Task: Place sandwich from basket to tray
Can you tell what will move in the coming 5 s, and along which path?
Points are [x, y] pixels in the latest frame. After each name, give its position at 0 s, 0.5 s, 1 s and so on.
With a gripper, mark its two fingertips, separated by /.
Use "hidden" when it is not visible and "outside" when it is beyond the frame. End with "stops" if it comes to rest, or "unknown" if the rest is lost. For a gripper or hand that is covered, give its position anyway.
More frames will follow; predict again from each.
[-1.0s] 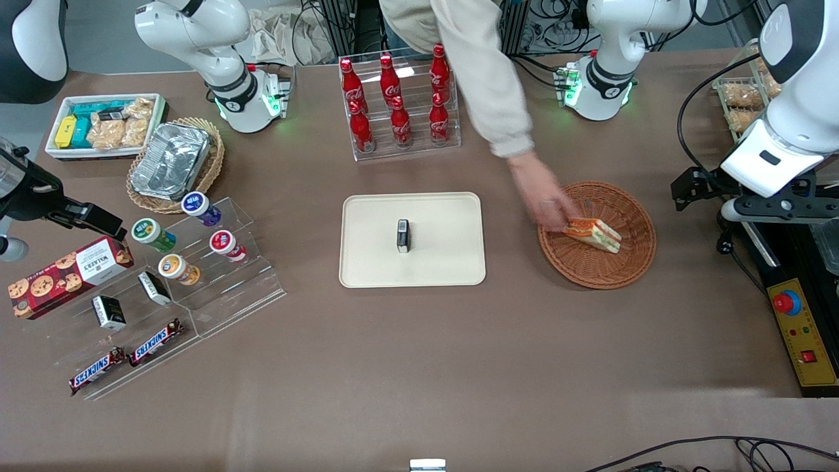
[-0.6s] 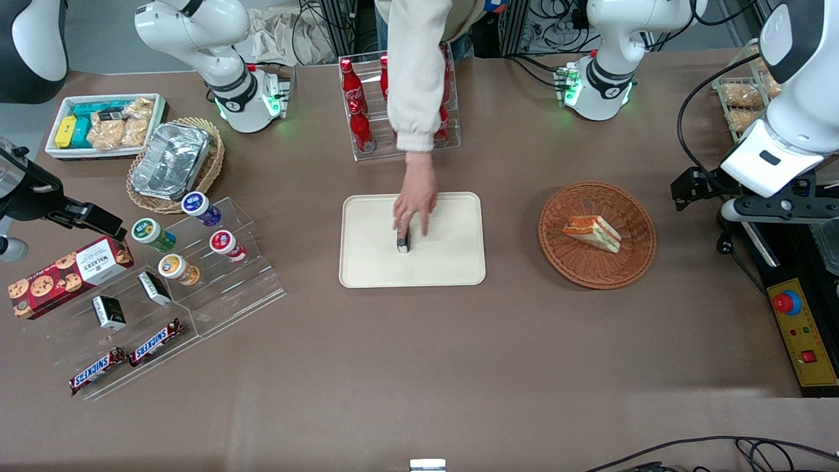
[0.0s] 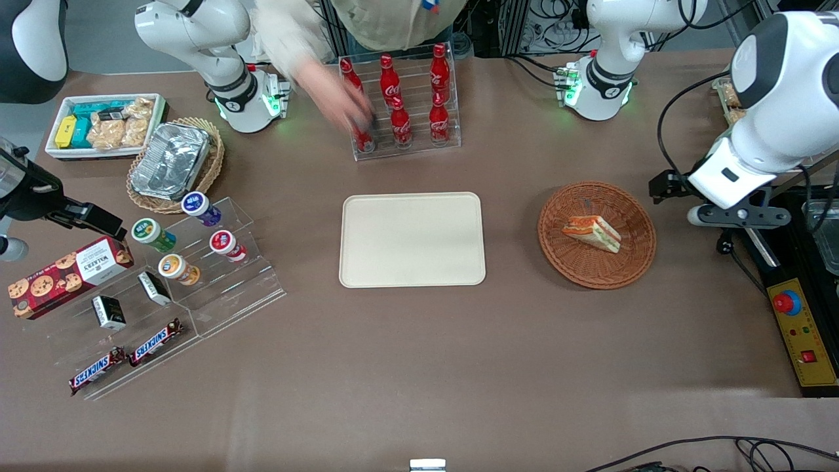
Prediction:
wrapped triangular sandwich: [593, 233] [593, 233] [593, 233] [593, 233] [593, 233] [597, 234] [603, 236] [609, 237] [622, 229] [639, 215] [630, 202]
gripper: [655, 200]/[704, 201] [628, 208]/[670, 206] [606, 209]/[640, 195] [594, 233]/[618, 211] [587, 236]/[608, 212] [582, 240]/[601, 217] [588, 241]/[599, 226] [600, 241]/[604, 236] [631, 232]/[635, 227] [656, 211]/[661, 207] [628, 197]/[634, 193]

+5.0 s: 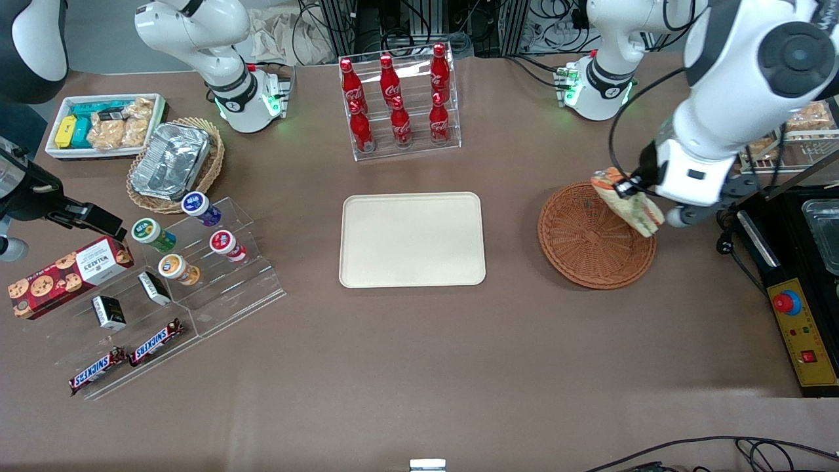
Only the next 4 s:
wrapped triangular sandwich: [628, 202] [569, 205] [510, 221] [489, 231] [467, 241] stops
gripper: [625, 196]/[632, 193] [559, 189]/[566, 187] [493, 201]/[499, 199] [457, 217]/[463, 216] [455, 223]/[460, 224] [450, 226]/[468, 229] [496, 228]/[537, 230] [610, 222]/[657, 229] [679, 222]/[729, 228]

